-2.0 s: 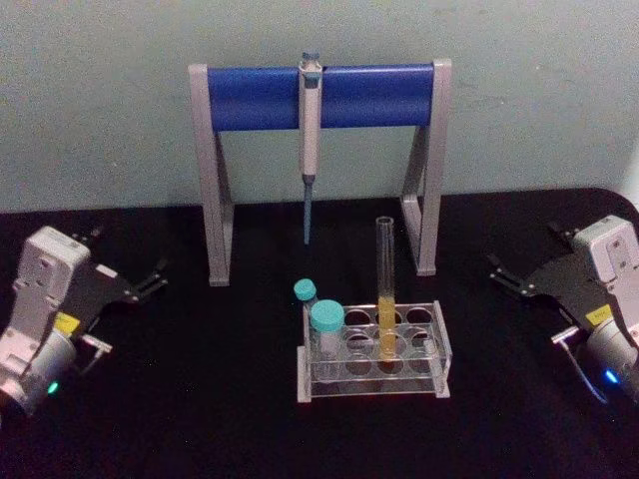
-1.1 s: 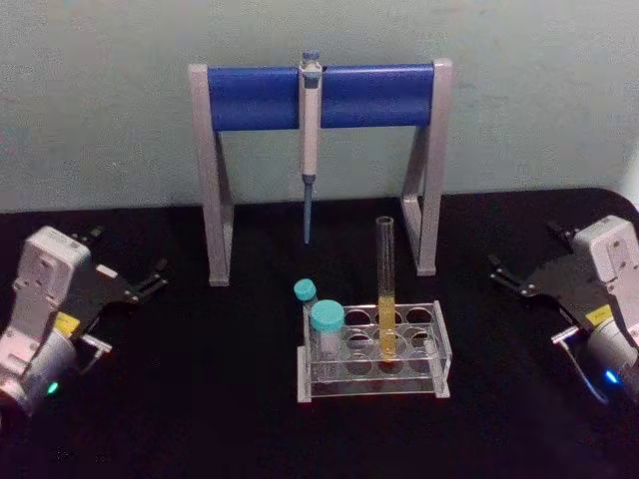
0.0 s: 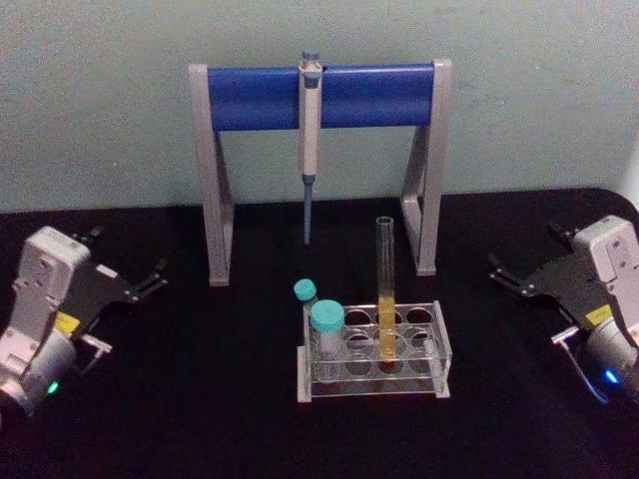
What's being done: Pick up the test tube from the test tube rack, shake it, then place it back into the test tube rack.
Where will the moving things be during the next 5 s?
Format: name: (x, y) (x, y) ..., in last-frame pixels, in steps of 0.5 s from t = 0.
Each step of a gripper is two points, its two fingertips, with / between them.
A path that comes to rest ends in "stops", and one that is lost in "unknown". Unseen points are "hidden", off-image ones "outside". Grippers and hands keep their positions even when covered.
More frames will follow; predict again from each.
robot's right gripper: (496, 256)/(552, 224) (496, 256)/(552, 224) (496, 256)/(552, 224) (476, 261)/(531, 230) (433, 277)/(482, 245) (400, 289)/(441, 255) (374, 281)/(412, 251) (359, 276)/(395, 246) (354, 274)/(389, 244) (358, 270)/(385, 247) (368, 263)/(378, 255)

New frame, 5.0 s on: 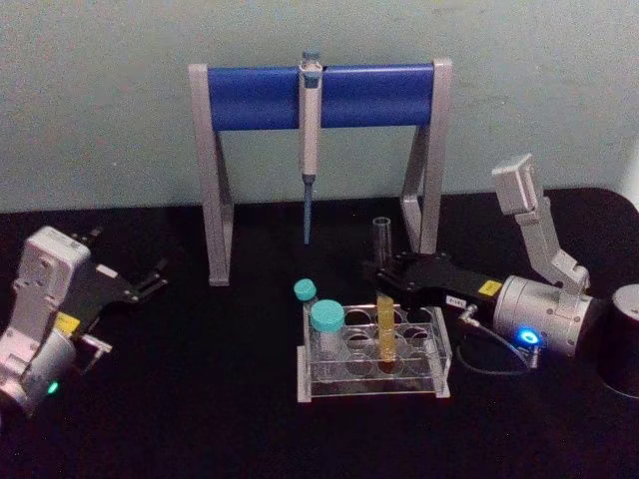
glass test tube with yellow liquid: (384, 290) (384, 290) (387, 279) (390, 259) (395, 238) (400, 234) (407, 257) (386, 251) (394, 223) (404, 215) (410, 228)
robot's right gripper: (368, 263)/(378, 255) (369, 263)/(378, 255) (369, 260)/(377, 252) (378, 232)/(387, 223) (380, 213)/(390, 203) (390, 203)/(400, 193) (417, 224)/(427, 214) (370, 230)/(379, 219) (382, 191)/(392, 181) (391, 189)/(401, 180) (416, 198)/(427, 189)

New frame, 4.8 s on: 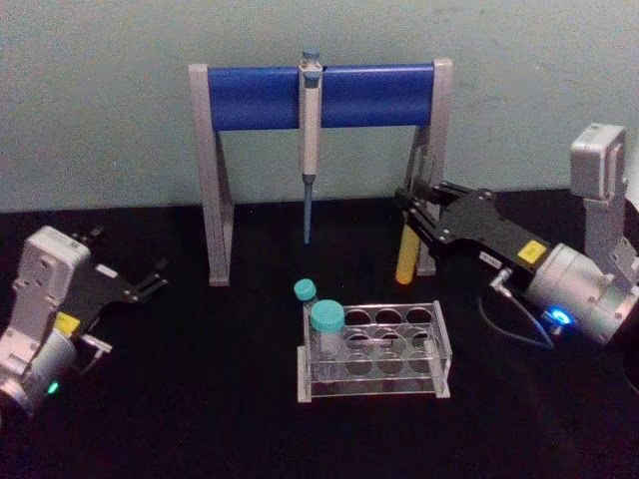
glass test tube with yellow liquid: (414, 215) (404, 248) (384, 240) (386, 218) (399, 210) (406, 208) (422, 236) (393, 243) (379, 228) (388, 219) (388, 219)
robot's right gripper: (404, 189)/(415, 180) (407, 228)/(417, 217) (363, 217)/(373, 206) (377, 186)/(387, 177) (386, 183)/(396, 174) (395, 181)/(406, 173) (421, 207)/(432, 197) (367, 225)/(377, 214) (371, 193)/(381, 184) (378, 192)/(388, 183) (377, 191)/(387, 183)

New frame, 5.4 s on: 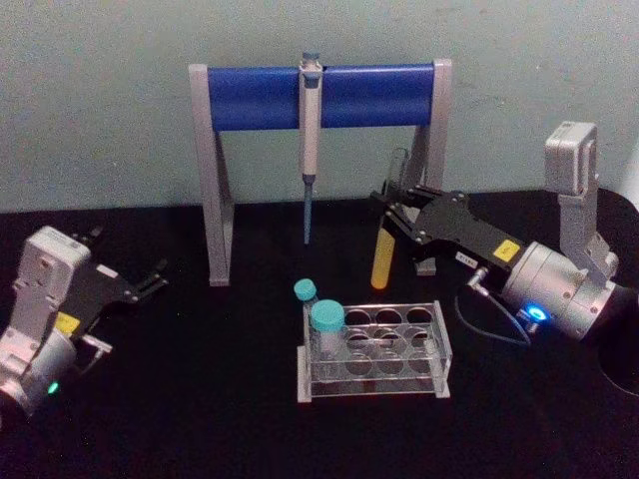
glass test tube with yellow liquid: (389, 219) (391, 218) (398, 244) (401, 259) (400, 257) (396, 265) (395, 278) (393, 287) (392, 292) (391, 295) (386, 292)
robot's right gripper: (379, 192)/(389, 183) (381, 191)/(391, 182) (385, 219)/(395, 208) (388, 234)/(398, 224) (387, 232)/(397, 222) (385, 241)/(394, 232) (384, 253)/(393, 244) (383, 262)/(392, 254) (382, 268)/(391, 260) (380, 271)/(389, 263) (375, 274)/(391, 259)

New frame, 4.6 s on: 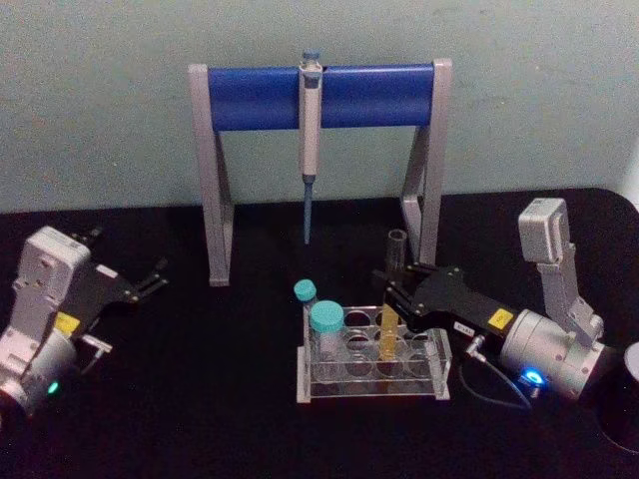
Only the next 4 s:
robot's right gripper: (380, 271)/(389, 263) (373, 275)/(393, 257) (365, 284)/(402, 250) (369, 286)/(408, 250) (430, 283)/(476, 249) (468, 290)/(525, 267) (461, 319)/(516, 300) (456, 325)/(510, 305) (457, 324)/(511, 305)

